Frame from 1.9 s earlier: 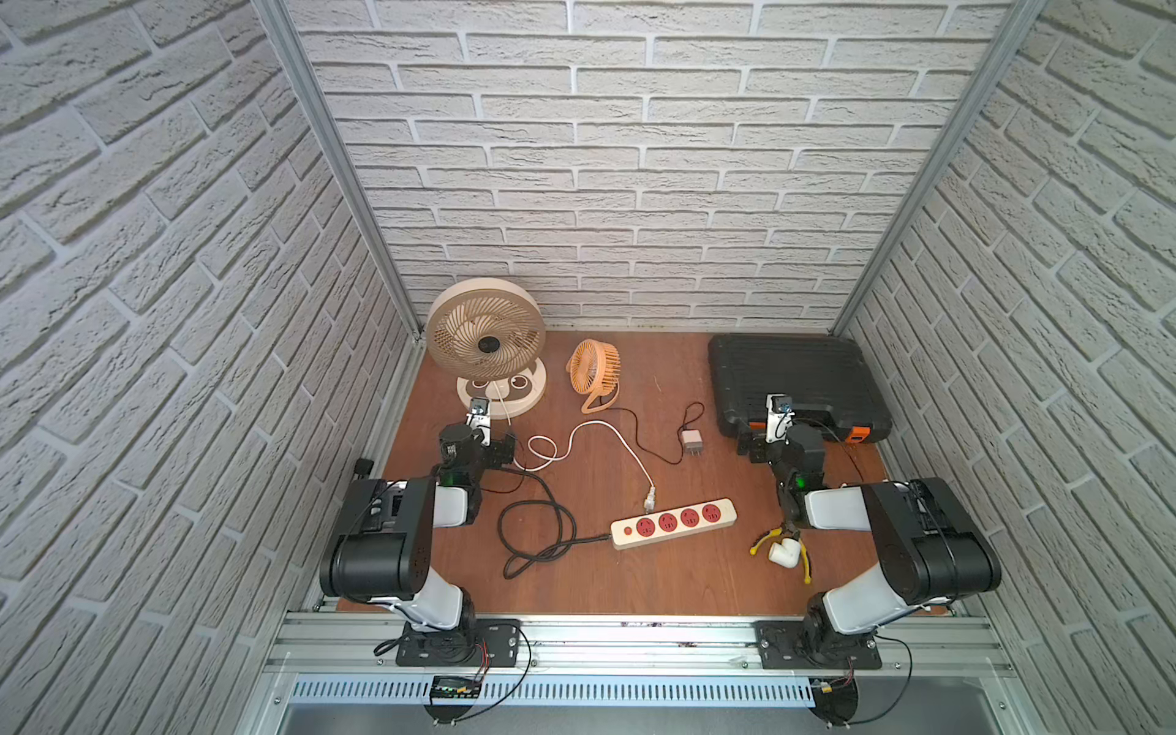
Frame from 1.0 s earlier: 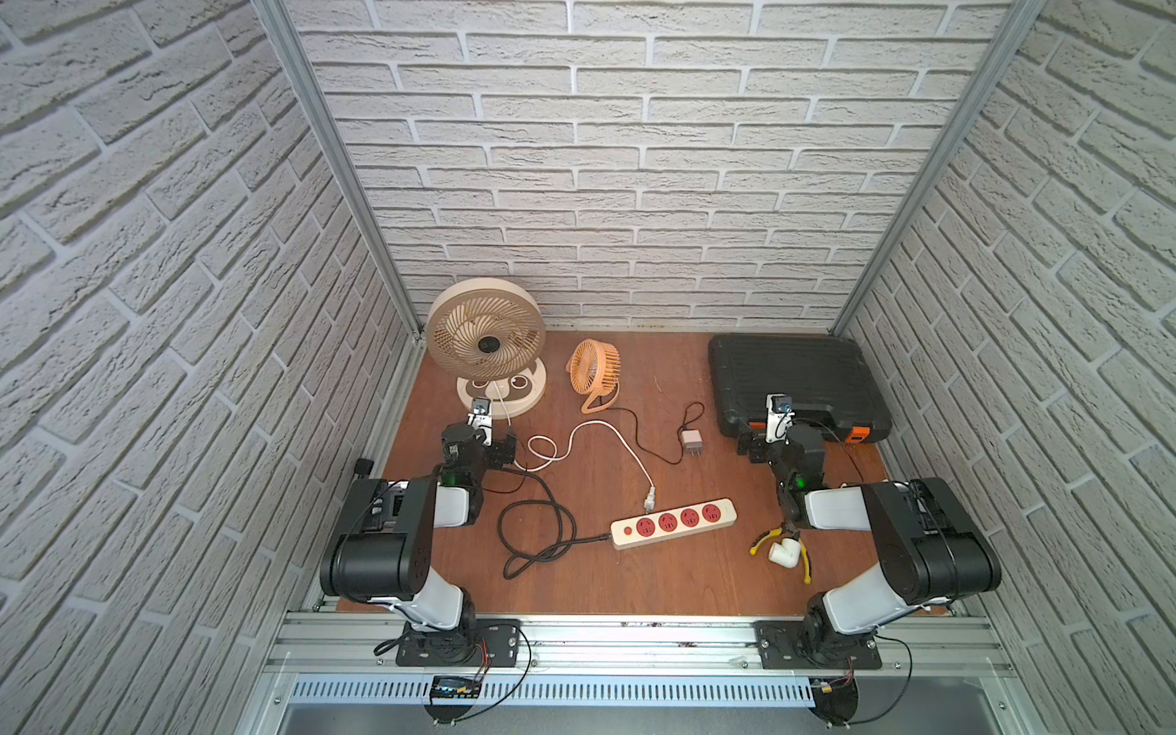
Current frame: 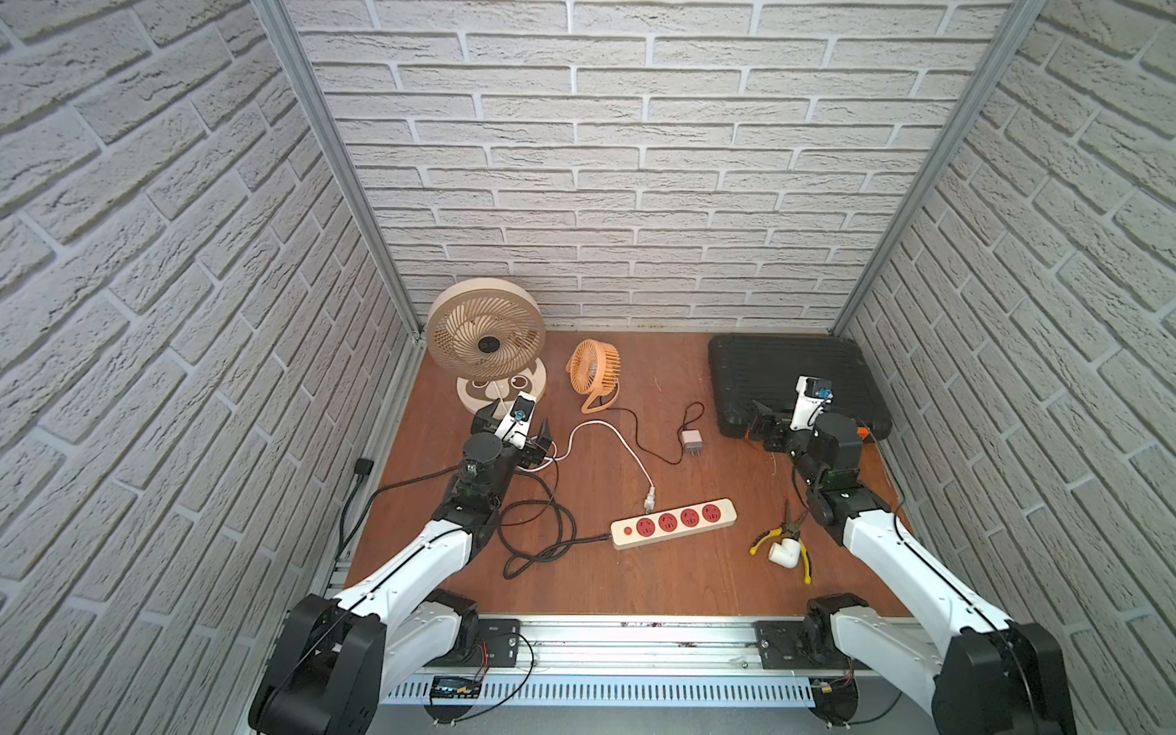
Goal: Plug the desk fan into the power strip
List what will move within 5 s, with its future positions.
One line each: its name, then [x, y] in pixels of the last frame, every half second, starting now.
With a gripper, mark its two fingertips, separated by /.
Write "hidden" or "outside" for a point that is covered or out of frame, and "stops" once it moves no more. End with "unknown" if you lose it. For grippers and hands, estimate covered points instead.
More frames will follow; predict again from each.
white fan plug: [649, 502] [649, 502] [649, 502] [649, 502] [649, 502] [649, 502] [649, 502] [649, 502] [644, 492] [641, 480] [629, 474]
robot's left gripper: [499, 401]/[545, 419] [518, 418]/[564, 428] [532, 422]/[576, 431] [535, 437]/[575, 439] [598, 439]/[630, 450] [601, 457]/[627, 464] [614, 446]/[638, 446] [625, 439]/[627, 439] [636, 416]/[638, 416] [631, 411]/[633, 410] [622, 396]/[624, 396]
robot's right gripper: [752, 403]/[796, 408] [723, 429]/[752, 437] [719, 439]/[744, 448] [682, 452]/[711, 457] [684, 446]/[715, 450] [686, 450]/[719, 455] [687, 451]/[719, 455] [686, 452]/[718, 455] [669, 459]/[696, 457] [659, 467]/[676, 461] [654, 475]/[664, 461]

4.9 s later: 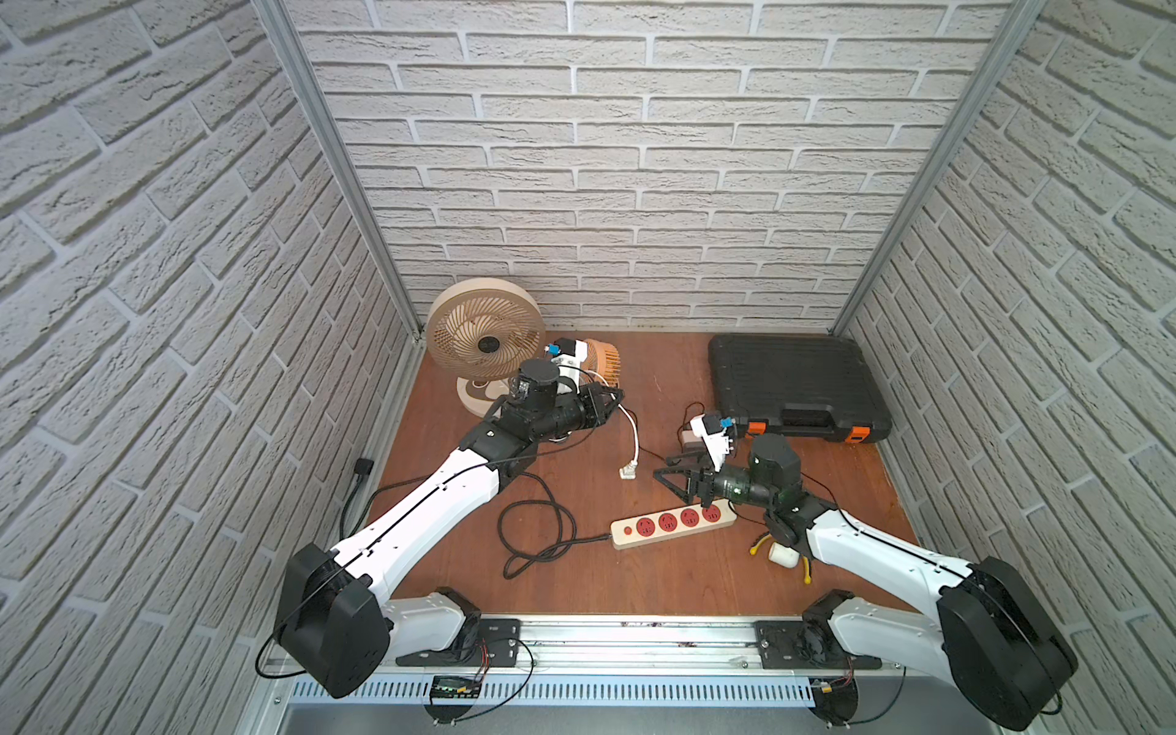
white fan plug: [628, 470] [630, 487] [625, 494] [626, 502] [624, 504] [623, 505] [626, 503] [636, 498] [639, 494] [643, 497] [645, 488]
robot's left gripper: [622, 395]/[624, 395] [630, 407]/[631, 407] [629, 417]/[631, 417] [632, 434]/[634, 434] [619, 447]/[642, 446] [580, 459]/[614, 468] [598, 467]/[626, 480] [631, 479]/[647, 492] [645, 487]/[655, 498] [651, 497]/[655, 503] [650, 483]/[656, 488]
robot's right gripper: [654, 474]/[664, 461] [641, 488]/[648, 470] [628, 496]/[632, 480] [625, 483]/[628, 473] [622, 477]/[623, 475] [621, 478]/[622, 477] [610, 462]/[611, 461] [626, 457]/[627, 457] [632, 452]/[633, 451] [636, 451]/[637, 450] [643, 462]/[654, 456]

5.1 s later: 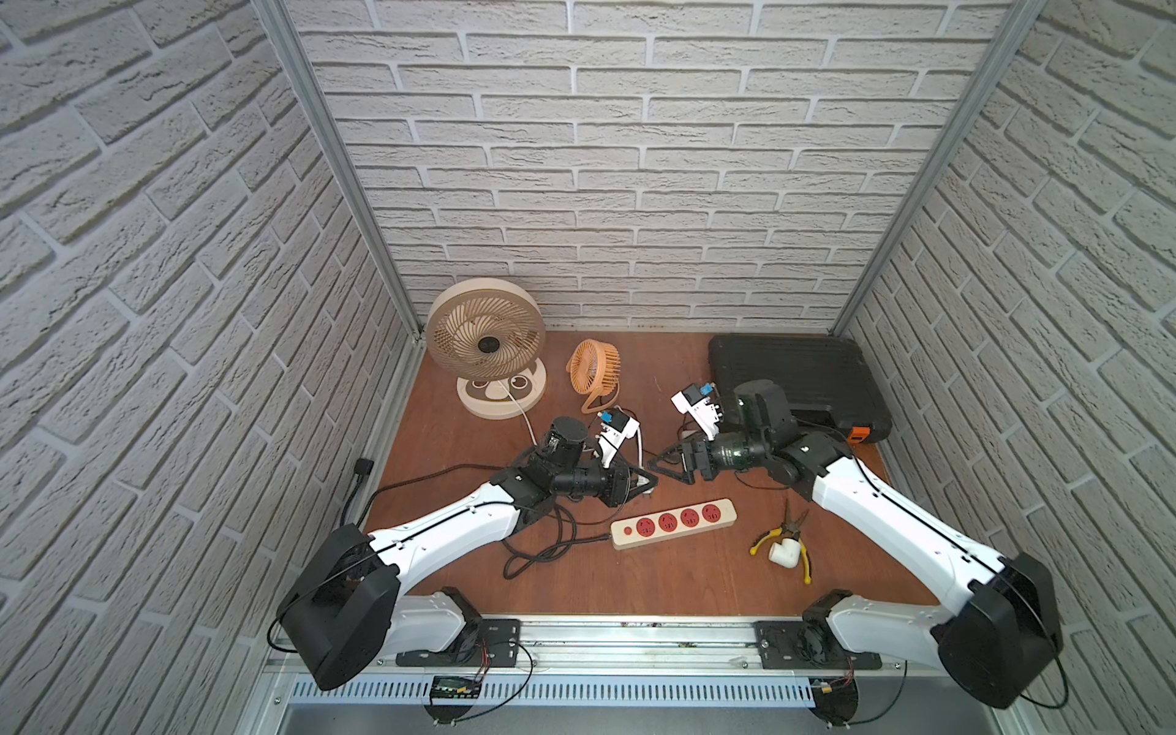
robot's left gripper: [650, 478]/[656, 482] [647, 462]/[654, 464] [656, 462]/[663, 462] [659, 462]/[665, 462] [643, 454]/[659, 459] [654, 468]/[655, 470] [647, 473]/[649, 475] [636, 486]/[641, 490] [648, 496]/[653, 502] [659, 508]/[662, 515] [659, 519]/[661, 526]
robot's right gripper: [649, 464]/[664, 454] [674, 502]/[687, 487] [651, 500]/[657, 491] [648, 488]/[649, 486] [644, 490]/[644, 489] [645, 497]/[644, 496] [647, 497]/[647, 492] [667, 509]/[688, 493] [700, 496]/[734, 491] stops

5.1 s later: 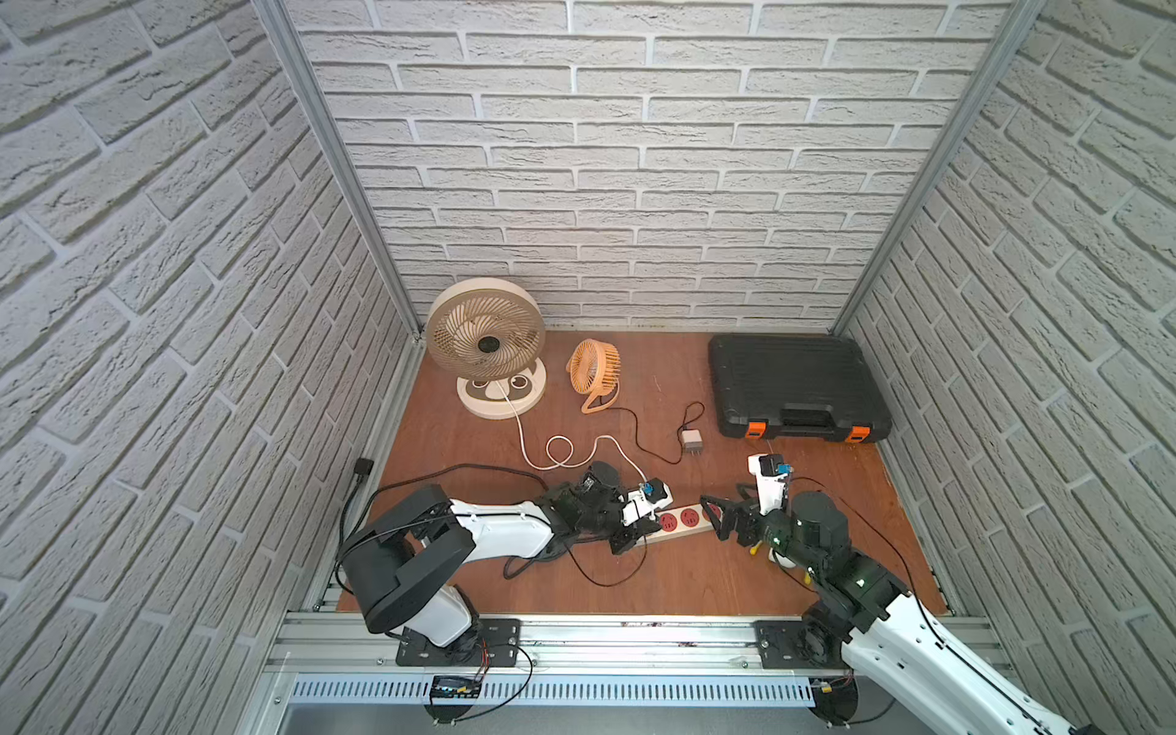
robot's right gripper: [701, 499]/[736, 487] [700, 498]/[734, 486] [699, 498]/[732, 486] [698, 499]/[731, 486] [696, 500]/[729, 487] [696, 499]/[728, 486] [693, 500]/[724, 487] [692, 501]/[722, 487] [691, 502]/[721, 488] [690, 504]/[719, 490] [683, 516]/[704, 507]

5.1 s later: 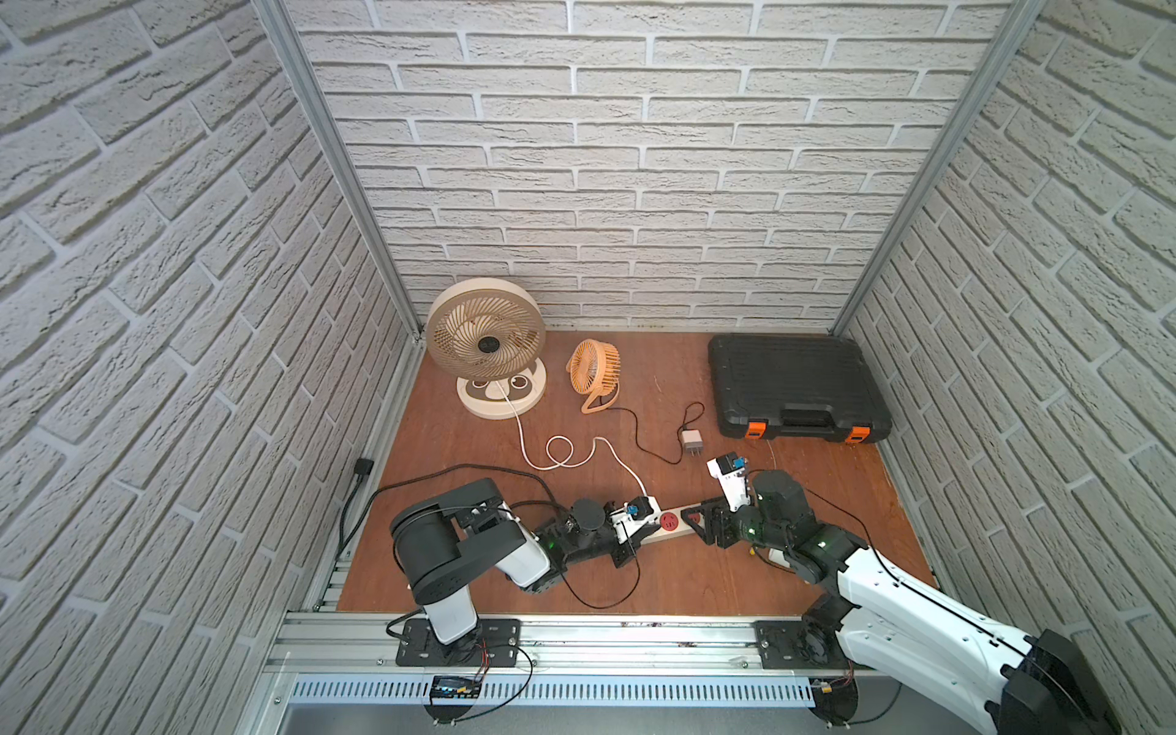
robot's left gripper: [653, 521]/[656, 528] [654, 520]/[657, 527] [655, 520]/[658, 527] [655, 520]/[659, 527] [656, 522]/[659, 529] [656, 521]/[660, 528] [658, 520]/[663, 527] [661, 520]/[665, 527] [661, 519]/[666, 526] [648, 515]/[661, 532] [614, 512]/[633, 541]
robot's right gripper: [681, 515]/[701, 506] [666, 521]/[679, 511] [649, 516]/[656, 507] [650, 516]/[653, 513] [649, 517]/[652, 515] [649, 517]/[652, 515] [654, 517]/[657, 515] [656, 516]/[658, 515] [656, 515]/[659, 514] [656, 523]/[659, 522] [649, 525]/[651, 523]

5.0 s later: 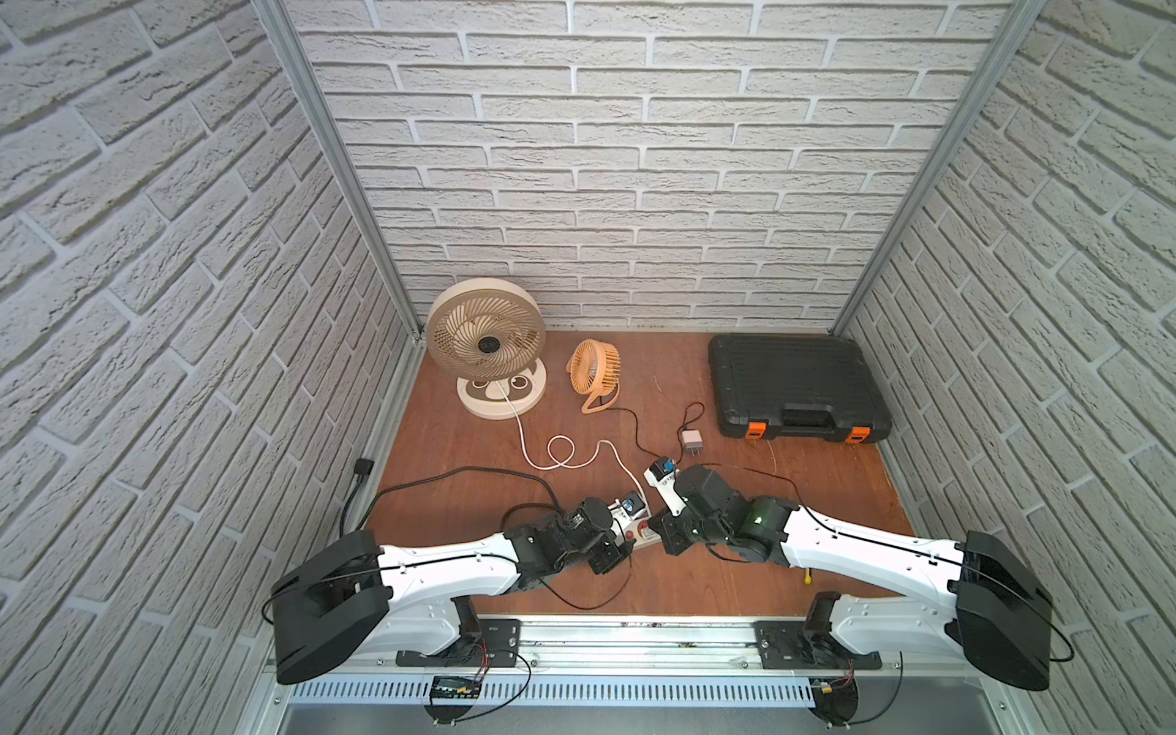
robot's left gripper: [614, 512]/[633, 541] [584, 492]/[619, 526] [560, 484]/[602, 504] [552, 486]/[595, 502] [552, 489]/[594, 505] [548, 488]/[590, 504] [547, 489]/[589, 505] [542, 487]/[585, 502] [535, 487]/[579, 501] [532, 488]/[576, 499] [531, 476]/[576, 485]
robot's right gripper: [649, 525]/[651, 523] [650, 536]/[665, 525] [644, 534]/[657, 519] [646, 532]/[654, 524] [645, 530]/[652, 524] [644, 531]/[651, 526] [645, 530]/[652, 526] [640, 529]/[647, 525] [632, 528]/[639, 524] [631, 547]/[648, 533] [658, 529]/[696, 497]

